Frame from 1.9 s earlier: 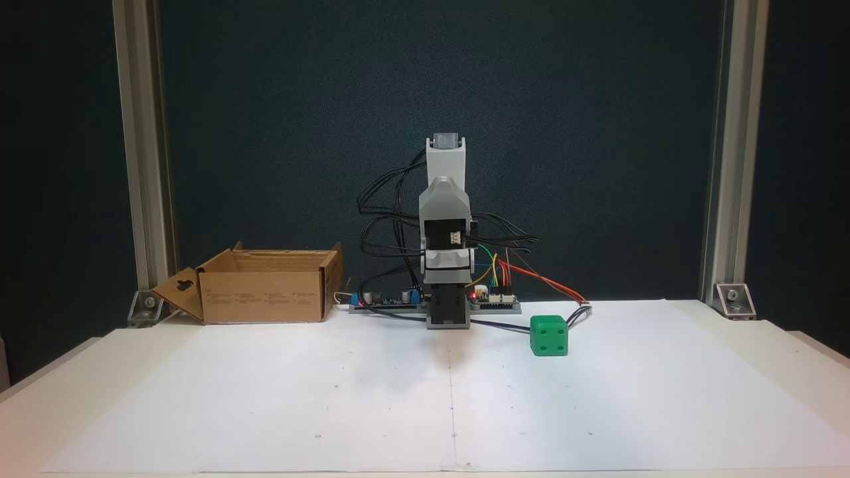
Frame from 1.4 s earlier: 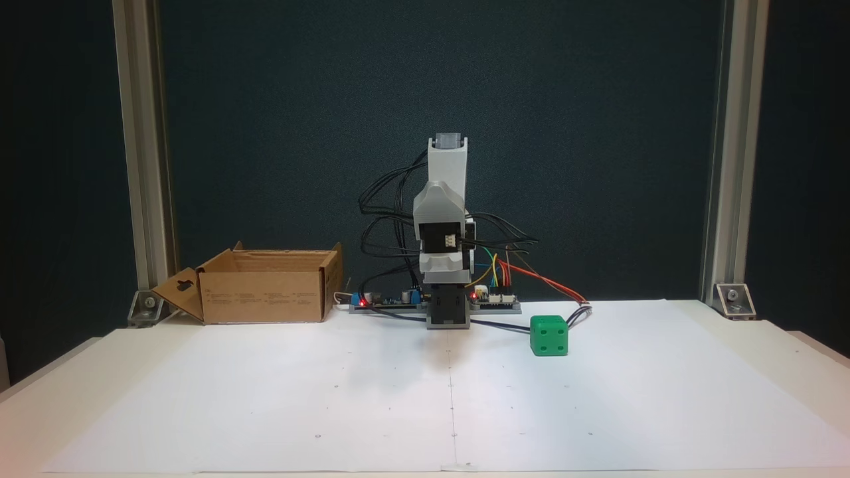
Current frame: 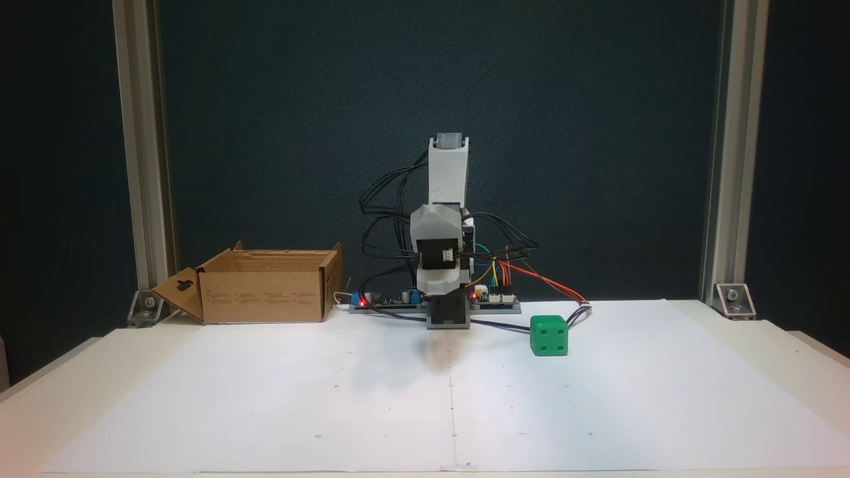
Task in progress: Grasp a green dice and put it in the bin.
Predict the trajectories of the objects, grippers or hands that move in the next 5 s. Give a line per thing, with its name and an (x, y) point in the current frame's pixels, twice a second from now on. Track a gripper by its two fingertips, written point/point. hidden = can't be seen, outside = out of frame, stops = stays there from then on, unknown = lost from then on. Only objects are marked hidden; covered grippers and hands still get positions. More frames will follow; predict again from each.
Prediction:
gray robot gripper: (434, 208)/(436, 218) (450, 317)/(449, 312) (488, 276)/(484, 271) (478, 278)/(476, 274) (508, 272)/(505, 269) (529, 269)/(525, 267) (538, 272)/(534, 270) (546, 281)/(541, 279) (547, 284)/(539, 281) (548, 291)/(539, 288) (550, 299)/(539, 295)

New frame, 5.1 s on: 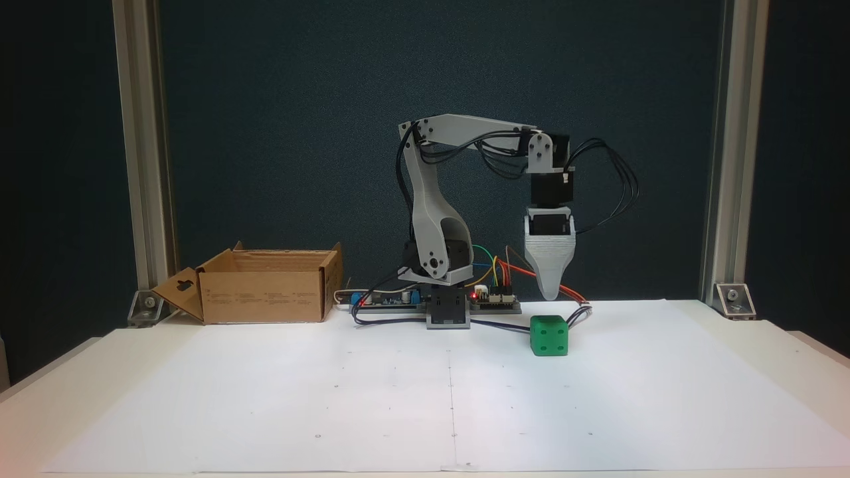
green dice: (549, 335) (549, 335) (549, 335) (549, 335) (549, 335) (549, 335) (549, 335) (549, 335) (544, 323) (539, 268) (532, 248)
gray robot gripper: (550, 300)/(539, 296) (555, 308)/(545, 304) (554, 321)/(543, 317) (554, 333)/(544, 327) (555, 345)/(545, 337) (543, 352)/(535, 341) (550, 353)/(541, 344) (547, 355)/(539, 344) (543, 342)/(537, 332) (537, 287)/(532, 280) (528, 266)/(531, 261)

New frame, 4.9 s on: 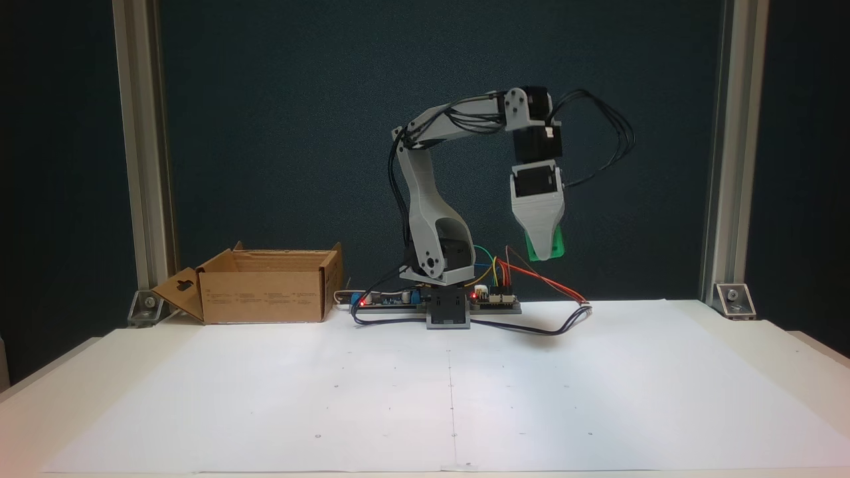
green dice: (545, 242) (479, 275) (340, 252) (280, 212) (279, 229) hidden hidden hidden hidden hidden hidden
gray robot gripper: (543, 259)/(539, 255) (466, 293)/(499, 284) (311, 261)/(357, 270) (255, 220)/(296, 230) (258, 237)/(298, 241) (298, 223)/(329, 224) (345, 198)/(366, 197) (392, 174)/(402, 170) (450, 149)/(452, 154) (449, 272)/(456, 325) (450, 325)/(450, 320)

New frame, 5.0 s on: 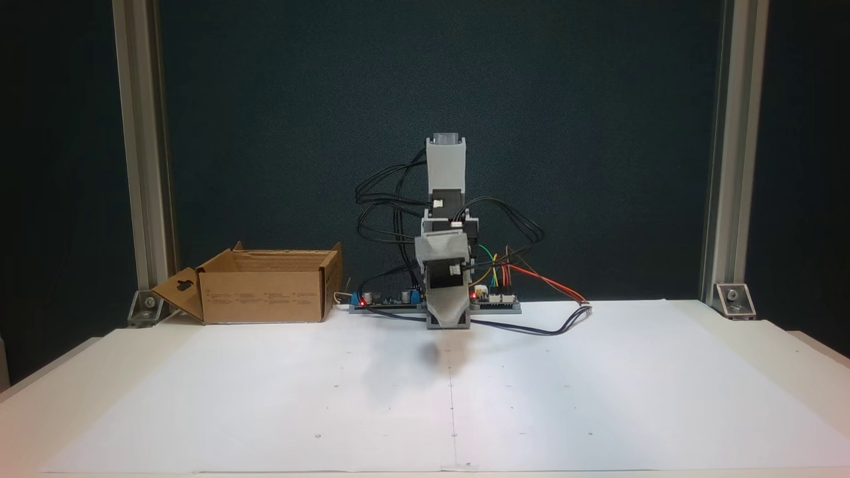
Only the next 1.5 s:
gray robot gripper: (450, 325)/(450, 320) (442, 228)/(443, 230) (438, 177)/(440, 182) (438, 177)/(440, 182)

